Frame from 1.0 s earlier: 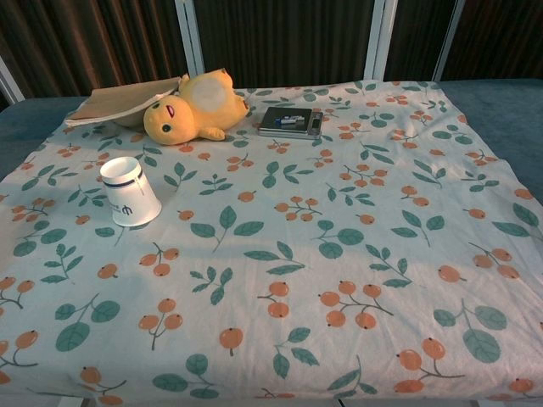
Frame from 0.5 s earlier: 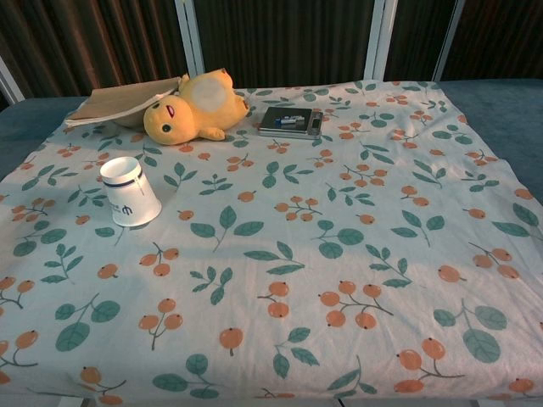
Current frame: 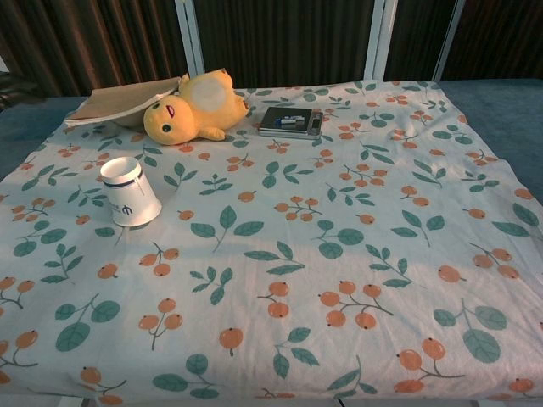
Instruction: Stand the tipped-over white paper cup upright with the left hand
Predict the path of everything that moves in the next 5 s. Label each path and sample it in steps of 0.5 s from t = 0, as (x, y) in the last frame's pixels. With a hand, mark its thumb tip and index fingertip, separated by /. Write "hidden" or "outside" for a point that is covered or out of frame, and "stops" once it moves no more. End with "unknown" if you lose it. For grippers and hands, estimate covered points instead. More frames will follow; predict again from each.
white paper cup: (131, 192) (131, 192) (131, 192) (131, 192) (135, 191) (144, 190) (166, 182) (165, 203) (161, 208) (163, 193) (163, 192)
left robot hand: (2, 127)/(41, 98) (108, 186)/(176, 136) (119, 196)/(185, 160) (117, 202)/(174, 171) (123, 202)/(166, 176) (131, 203)/(171, 173) (157, 197)/(182, 164) (154, 220)/(179, 183) (144, 227)/(183, 170) (156, 214)/(199, 147) (177, 208)/(200, 147)

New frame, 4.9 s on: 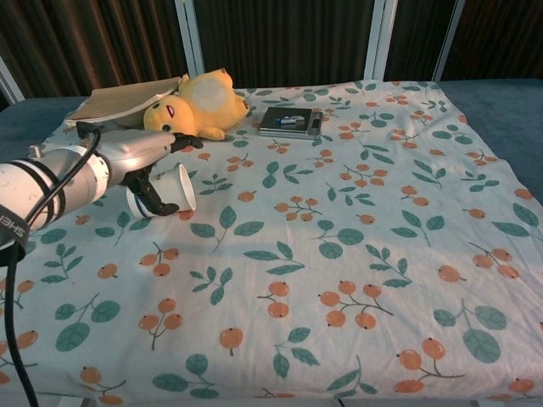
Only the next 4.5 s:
white paper cup: (163, 192) (163, 192) (163, 191) (174, 179) (176, 142) (146, 154) (141, 174) (135, 182) stops
left robot hand: (177, 208)/(202, 145) (175, 211)/(193, 154) (175, 207)/(192, 157) (185, 189)/(197, 146) (182, 141)/(184, 103) (151, 153)/(149, 115) (146, 176)/(140, 133) (149, 178)/(143, 131) (68, 132)/(70, 56) outside

